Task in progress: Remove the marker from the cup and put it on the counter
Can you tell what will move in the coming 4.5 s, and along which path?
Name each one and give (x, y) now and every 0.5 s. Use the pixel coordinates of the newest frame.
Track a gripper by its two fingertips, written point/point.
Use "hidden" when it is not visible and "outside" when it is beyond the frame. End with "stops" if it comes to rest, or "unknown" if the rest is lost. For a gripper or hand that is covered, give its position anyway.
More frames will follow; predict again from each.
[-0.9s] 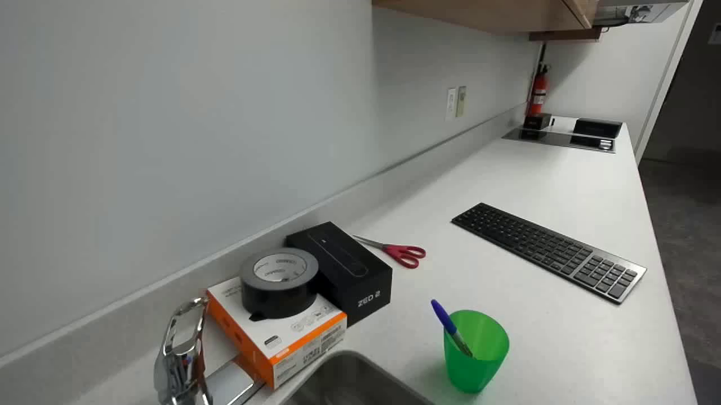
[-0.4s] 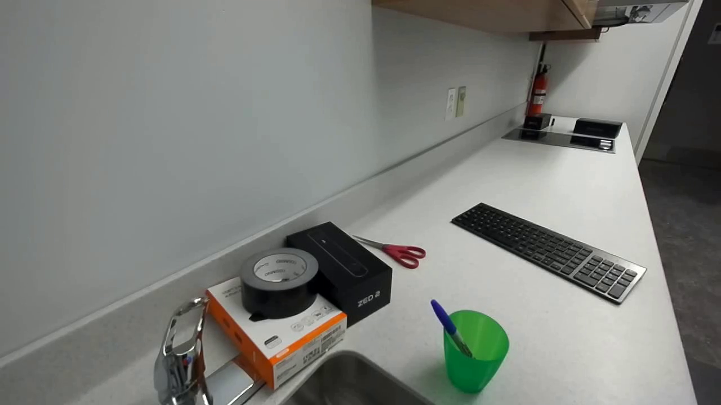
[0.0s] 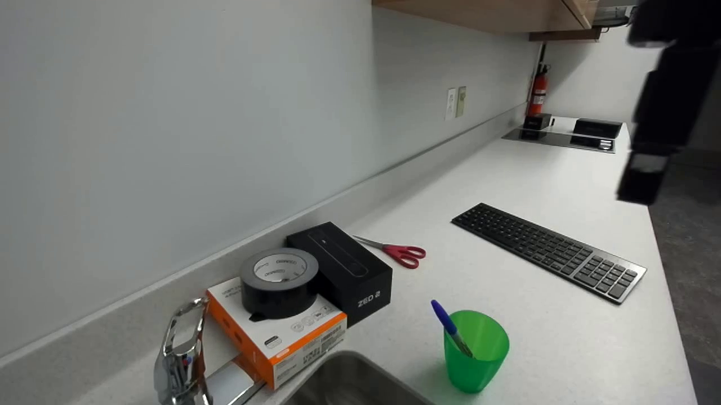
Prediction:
blue-capped marker: (455, 333) (455, 333) (455, 333) (455, 333) (455, 333) (457, 335) (475, 318) (496, 289) (489, 304) (483, 315)
black robot gripper: (635, 200)/(653, 186) (526, 236)/(555, 213) (519, 239)/(551, 215) (471, 282)/(511, 251) (422, 326)/(471, 288) (433, 326)/(456, 307) (462, 288)/(471, 284) (483, 256)/(492, 252) (470, 277)/(479, 273) (460, 294)/(469, 289)

